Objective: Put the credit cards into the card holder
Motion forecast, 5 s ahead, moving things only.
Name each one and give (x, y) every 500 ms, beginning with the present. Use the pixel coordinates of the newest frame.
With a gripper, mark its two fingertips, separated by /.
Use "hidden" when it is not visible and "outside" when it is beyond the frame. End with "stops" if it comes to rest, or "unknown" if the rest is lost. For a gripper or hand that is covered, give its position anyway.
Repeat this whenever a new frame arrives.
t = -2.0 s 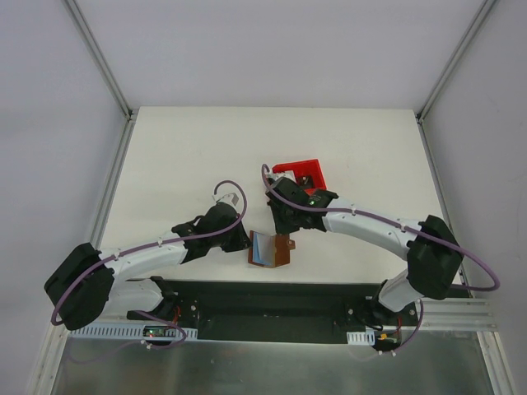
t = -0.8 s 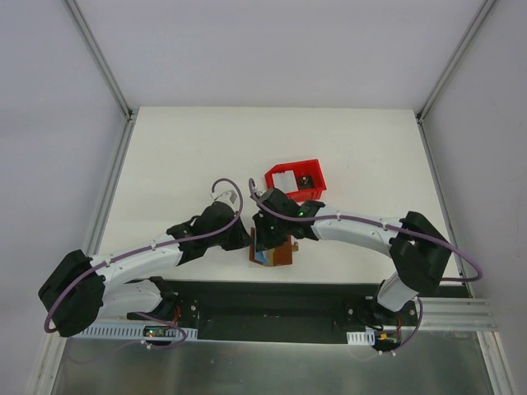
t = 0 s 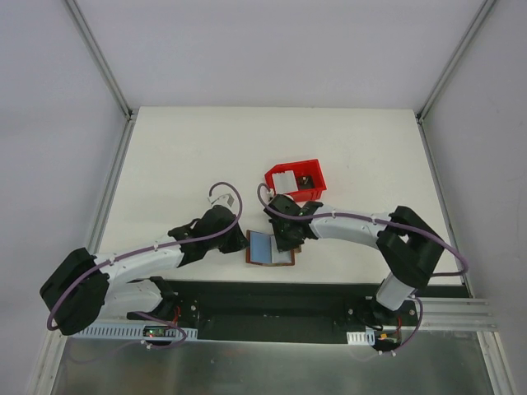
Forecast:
robot's right gripper: (281, 250)/(282, 250) (282, 250)/(283, 249) (285, 247)/(286, 247) (282, 246)/(285, 246) (273, 241)/(279, 240) (269, 233)/(279, 232) (281, 185)/(300, 186) (283, 176)/(303, 177) (280, 180)/(300, 182) (278, 180)/(295, 182) (279, 180)/(293, 182)

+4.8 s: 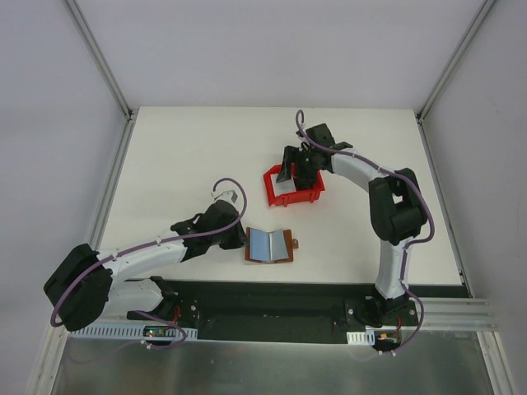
light grey credit card: (293, 182) (291, 182) (293, 178) (295, 173) (298, 167) (286, 205) (273, 244) stops
robot's right gripper: (278, 181)/(294, 183) (281, 180)/(291, 182) (285, 181)/(289, 181) (290, 178)/(291, 178) (299, 169)/(299, 169) (287, 196)/(287, 196) (274, 237)/(274, 237) (277, 242)/(277, 242) (276, 241)/(276, 241) (277, 239)/(277, 239) (273, 241)/(273, 241)

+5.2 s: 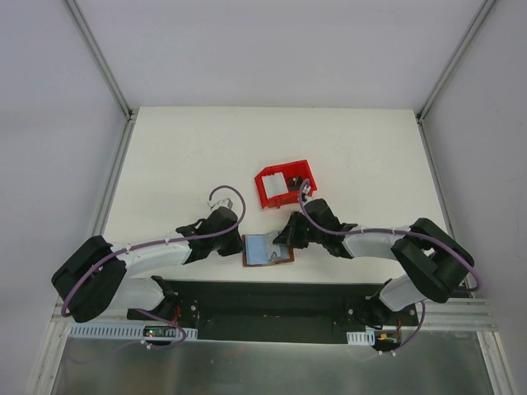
light grey credit card: (276, 246) (275, 247) (274, 247) (271, 249) (271, 250) (269, 250) (266, 250) (261, 248) stops
robot's right gripper: (274, 242)/(274, 242) (273, 245)/(273, 245) (273, 244)/(273, 244) (268, 247)/(268, 247) (270, 245)/(277, 247) (263, 250)/(269, 251) (263, 251)/(265, 251) (264, 246)/(271, 245) (252, 244)/(262, 242) stops

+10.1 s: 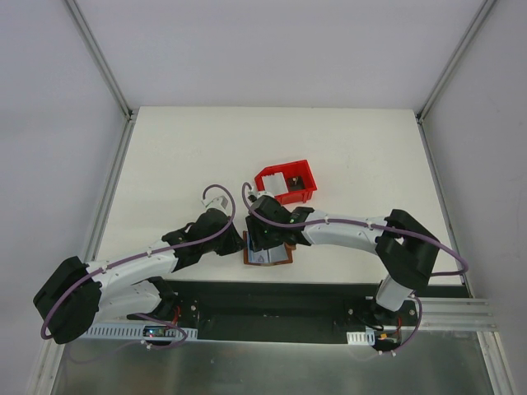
light grey credit card: (259, 248) (260, 248) (261, 248) (264, 248) (267, 248) (272, 248) (277, 247) stops
robot's right gripper: (251, 247)/(262, 244) (252, 249)/(263, 246) (251, 249)/(263, 244) (259, 246)/(269, 242) (262, 241)/(271, 238) (274, 241)/(282, 239) (288, 245)/(296, 243) (275, 234)/(283, 233) (279, 240)/(285, 239) (289, 243)/(301, 240) (289, 251)/(302, 246)

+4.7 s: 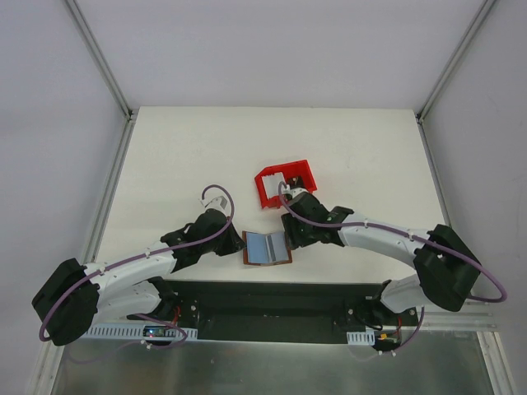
robot's right gripper: (289, 243)/(301, 239) (289, 252)/(301, 247) (297, 242)/(311, 240) (301, 225)/(315, 225) (281, 188)/(297, 188) (275, 183)/(292, 183) (272, 185)/(286, 186) (276, 183)/(285, 184) (278, 182)/(284, 183) (280, 179)/(284, 180) (279, 178)/(288, 179)

